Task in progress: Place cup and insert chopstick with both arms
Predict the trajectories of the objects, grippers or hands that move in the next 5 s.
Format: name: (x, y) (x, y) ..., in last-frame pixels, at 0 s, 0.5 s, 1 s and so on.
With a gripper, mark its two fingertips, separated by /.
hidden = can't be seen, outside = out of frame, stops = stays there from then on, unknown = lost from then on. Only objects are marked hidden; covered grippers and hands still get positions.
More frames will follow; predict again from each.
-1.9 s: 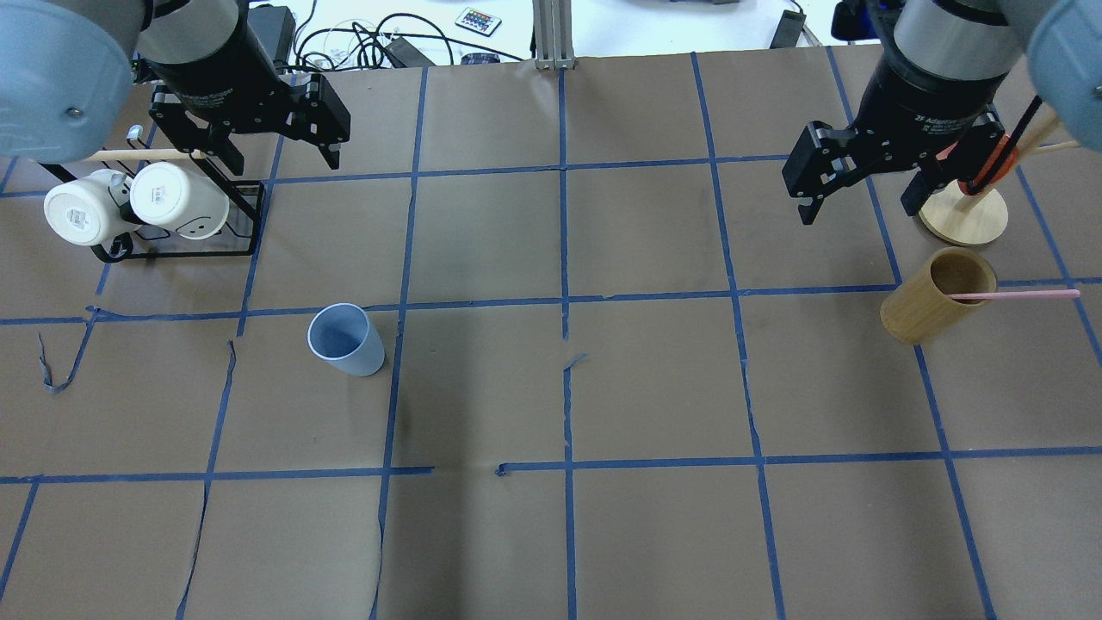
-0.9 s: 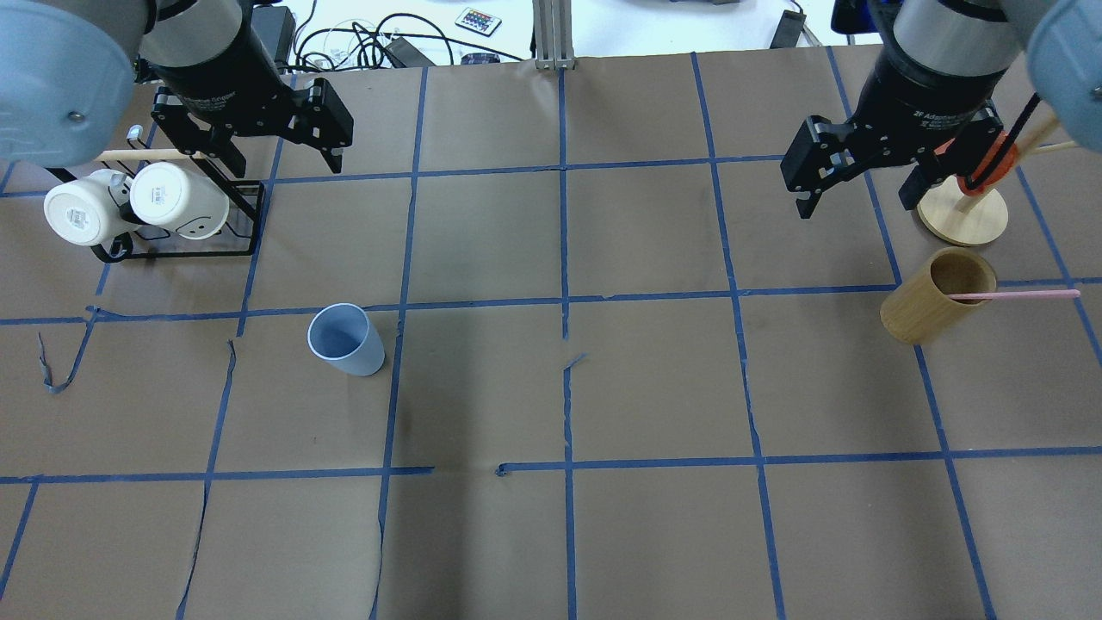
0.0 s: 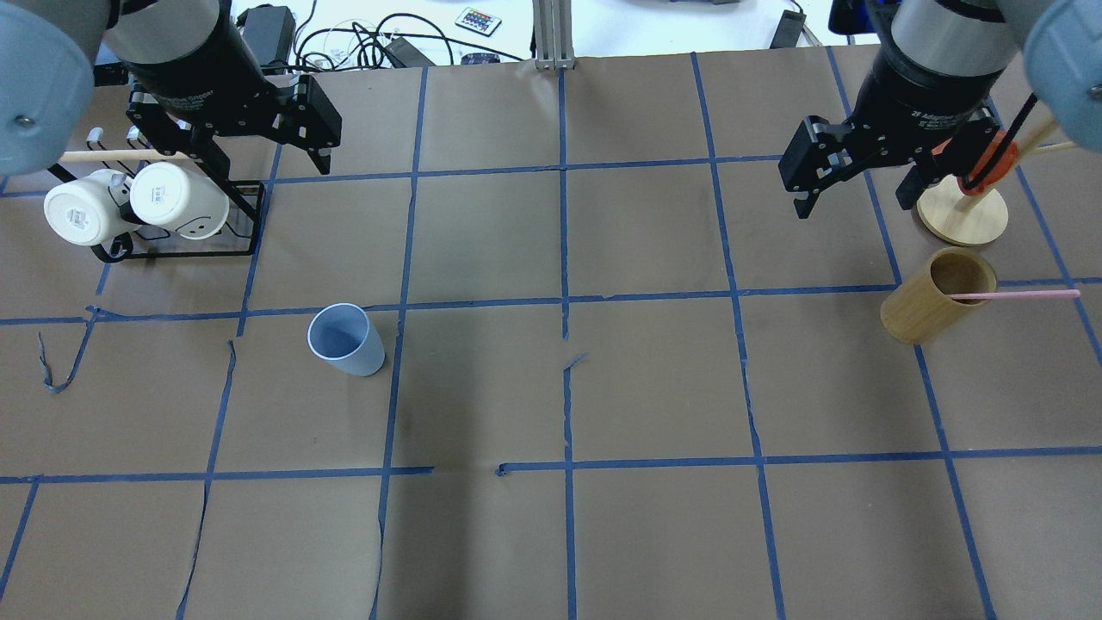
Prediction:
light blue cup: (346, 339) (346, 339) (346, 339) (346, 339) (346, 339) (346, 339) (364, 326) (389, 298) (520, 281) (597, 285) (600, 281)
robot's left gripper: (231, 172)/(323, 167) (237, 188)/(326, 180) (216, 248)/(296, 238) (236, 298)/(307, 286) (259, 329)/(326, 316) (283, 342)/(341, 331) (337, 337)/(347, 336) (404, 287)/(407, 286) (519, 281)/(522, 281) (567, 289)/(570, 289) (581, 298)/(584, 297)
robot's right gripper: (803, 208)/(897, 201) (804, 209)/(897, 202) (805, 208)/(899, 201) (808, 207)/(902, 201) (808, 208)/(903, 201) (818, 211)/(911, 205) (851, 233)/(945, 219) (904, 268)/(982, 243) (969, 312)/(1030, 268) (1022, 315)/(1078, 267) (1037, 341)/(1091, 300)

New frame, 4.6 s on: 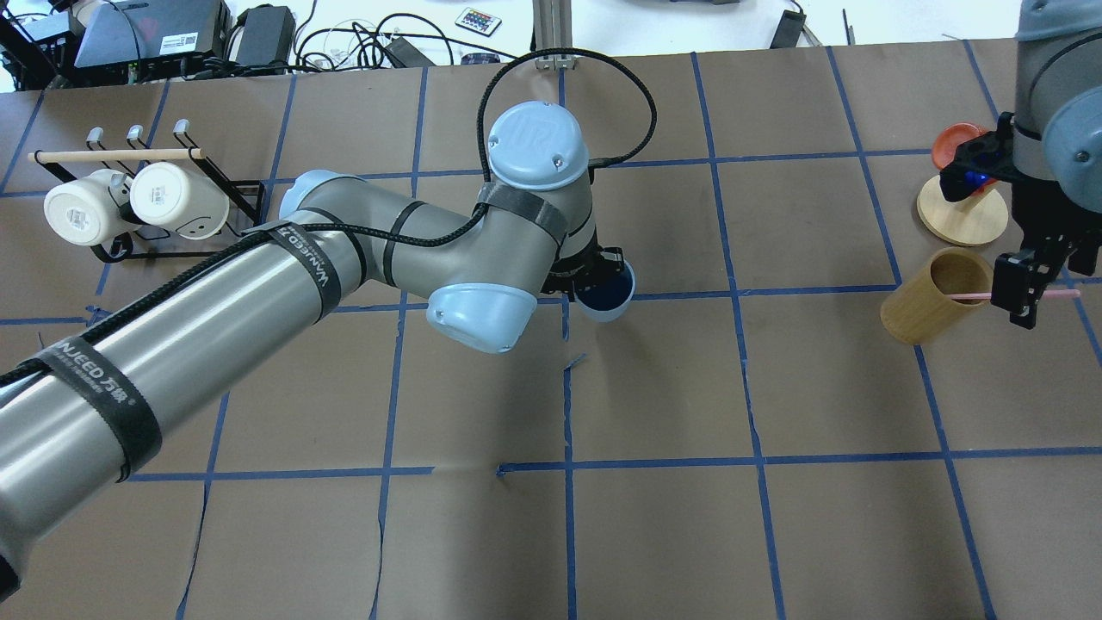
light blue cup: (604, 288) (598, 279) (592, 271) (570, 282) (549, 298) stops
pink chopstick: (999, 296) (999, 296) (999, 296) (997, 298) (994, 297) (992, 292) (996, 281) (1000, 271) (1015, 273) (1024, 255) (980, 229)
robot's left gripper: (571, 292)/(575, 292) (582, 299)/(586, 298) (575, 272)/(579, 272) (516, 282)/(520, 282) (518, 301)/(522, 301) (525, 304)/(529, 304) (529, 306)/(533, 306) (514, 278)/(549, 274) (438, 212)/(510, 202) (285, 188)/(366, 183) (239, 197)/(327, 193)
robot's right gripper: (1024, 320)/(1080, 273) (1038, 346)/(1088, 309) (1042, 345)/(1074, 321) (1048, 331)/(1075, 312) (1059, 320)/(1067, 315) (1057, 313)/(1062, 309) (1064, 296)/(1069, 293) (1085, 290)/(1090, 286) outside outside outside

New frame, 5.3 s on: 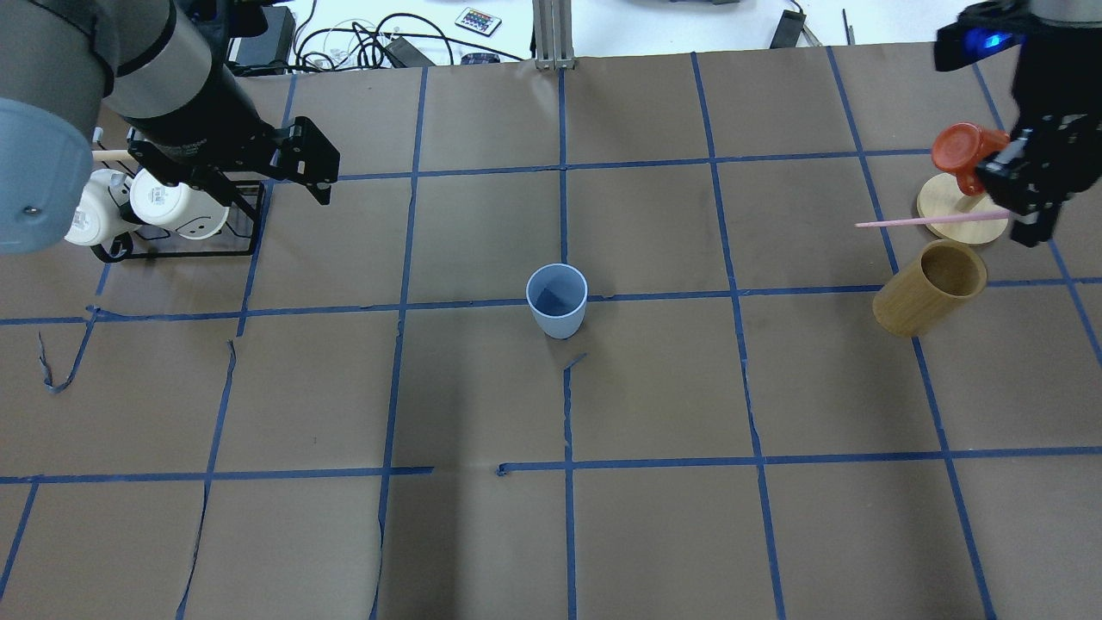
pink chopstick: (945, 219) (784, 223) (614, 242) (588, 260) (584, 282) (564, 291) (545, 301) (532, 307) stops
robot's right gripper: (974, 243)/(982, 239) (752, 244)/(760, 241) (645, 265)/(653, 263) (611, 291)/(619, 289) (610, 308)/(618, 306) (602, 315)/(613, 312) (576, 315)/(631, 305) (627, 258)/(707, 247) (782, 160)/(870, 159) (838, 151)/(925, 141) (841, 161)/(934, 149)

